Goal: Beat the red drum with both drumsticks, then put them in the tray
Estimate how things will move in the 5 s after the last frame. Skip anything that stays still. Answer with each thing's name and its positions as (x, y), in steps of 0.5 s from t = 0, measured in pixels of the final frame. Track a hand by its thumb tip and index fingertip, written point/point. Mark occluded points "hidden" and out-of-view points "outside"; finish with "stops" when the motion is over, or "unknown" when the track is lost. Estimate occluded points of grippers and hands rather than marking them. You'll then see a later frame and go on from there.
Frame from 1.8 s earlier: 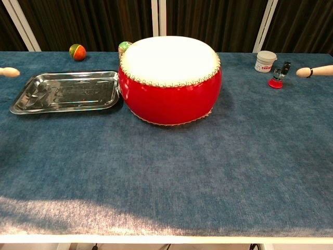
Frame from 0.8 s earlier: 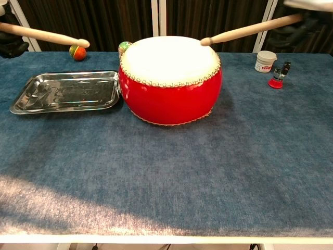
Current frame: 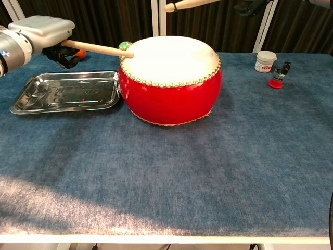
plain wooden drumstick: (89, 47) (94, 41) (100, 37) (106, 38) (104, 34) (106, 41) hidden (31, 67) (43, 78) (47, 87) (48, 83)
wooden drumstick with black band: (200, 1) (218, 10) (230, 16) (224, 16) (222, 16) (222, 22) hidden hidden (289, 6) (283, 12) (243, 20)
left robot hand: (78, 59)/(69, 64) (81, 51)/(73, 56) (85, 45)/(77, 52) (90, 45)/(80, 52) (88, 40)/(78, 47) (79, 24)/(68, 31) (37, 33)/(28, 39) (18, 76)/(8, 82) (32, 93)/(33, 79) (29, 97)/(37, 57) (32, 55)/(16, 24)
right robot hand: (235, 7)/(245, 3) (244, 16)/(251, 11) (250, 23)/(255, 17) (246, 24)/(251, 16) (249, 22)/(254, 15) (248, 28)/(253, 22) outside outside (310, 20)/(316, 12) (299, 26)/(307, 18) (255, 42)/(262, 34)

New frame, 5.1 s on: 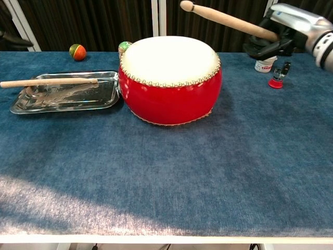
wooden drumstick with black band: (233, 22) (195, 18) (173, 17) (165, 20) (165, 23) (169, 21) (172, 19) (136, 15) (107, 16) (33, 24) (33, 67)
left robot hand: (33, 45)/(11, 17) (100, 37)/(77, 10) (145, 34)/(143, 6) (159, 28)/(166, 9) (160, 23)/(163, 15) (161, 20)/(162, 12) (157, 12)/(157, 6) (122, 0)/(114, 0) outside outside (2, 64)/(1, 54)
right robot hand: (245, 46)/(252, 38) (213, 42)/(220, 36) (194, 41)/(200, 35) (188, 43)/(194, 37) (187, 47)/(193, 40) (187, 54)/(197, 41) (189, 57)/(190, 17) (203, 40)/(227, 11) (243, 24)/(271, 0) (306, 15)/(330, 0) (320, 24)/(332, 8)

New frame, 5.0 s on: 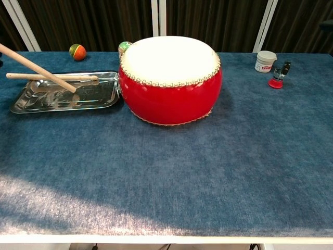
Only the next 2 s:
plain wooden drumstick: (51, 78) (51, 78) (51, 78) (56, 75) (57, 74)
wooden drumstick with black band: (33, 67) (41, 72) (55, 82) (62, 79) (63, 78)
left robot hand: (2, 64)/(1, 54) (3, 61)/(7, 46) (24, 79)/(15, 52) outside outside

